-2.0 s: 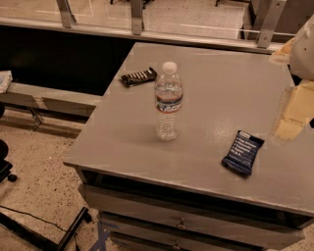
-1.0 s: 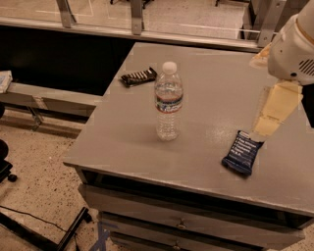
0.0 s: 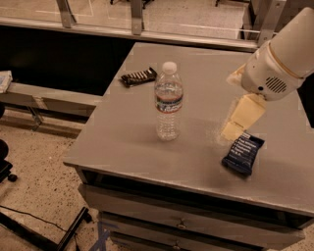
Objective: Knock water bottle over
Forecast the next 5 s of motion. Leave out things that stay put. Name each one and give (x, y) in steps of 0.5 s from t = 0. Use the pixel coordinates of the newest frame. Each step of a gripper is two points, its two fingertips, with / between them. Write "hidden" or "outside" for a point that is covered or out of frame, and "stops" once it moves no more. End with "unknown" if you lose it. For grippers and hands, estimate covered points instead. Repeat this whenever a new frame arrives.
clear plastic water bottle: (169, 102) (169, 102) (169, 102) (169, 102) (169, 102) (169, 102) (169, 102) (167, 102) (167, 101) (169, 100) (176, 96)
robot gripper with yellow fingers: (223, 142)/(229, 80) (210, 142)/(224, 82) (201, 138)/(219, 79) (191, 138)/(210, 80) (181, 139)/(200, 81) (168, 144)/(188, 84) (158, 146)/(180, 84) (155, 141)/(173, 86) (156, 131)/(167, 96) (161, 122)/(167, 103) (169, 118)/(175, 100)

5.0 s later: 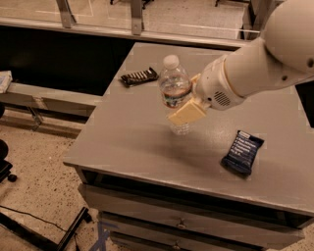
clear plastic water bottle: (176, 96) (185, 93) (190, 91) (191, 94) (188, 98) (186, 101) (184, 104) (182, 107) (179, 110) (178, 113) (178, 115)
robot gripper with yellow fingers: (169, 118)/(175, 100) (180, 118)/(186, 97) (187, 118)/(192, 95) (190, 120)/(195, 97) (190, 123)/(195, 99) (191, 124)/(195, 101) (192, 126)/(195, 102) (192, 129)/(194, 105) (189, 131)/(191, 107) (190, 133)/(191, 109) (191, 135)/(191, 111)

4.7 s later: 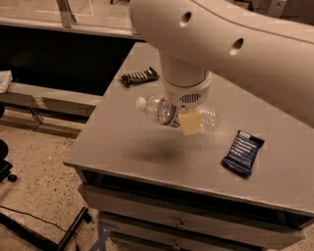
clear plastic water bottle: (178, 114) (177, 116) (176, 121) (175, 127) (183, 127) (193, 127) (196, 132) (197, 133) (195, 127) (196, 131) (196, 132)
robot gripper with yellow fingers: (190, 134)/(191, 110) (191, 135)/(191, 111) (192, 141)/(189, 107) (194, 148)/(187, 100) (195, 153)/(185, 93) (196, 156)/(184, 88) (196, 156)/(184, 87) (200, 153)/(186, 82) (206, 148)/(189, 76) (216, 141)/(190, 69) (225, 134)/(190, 64)

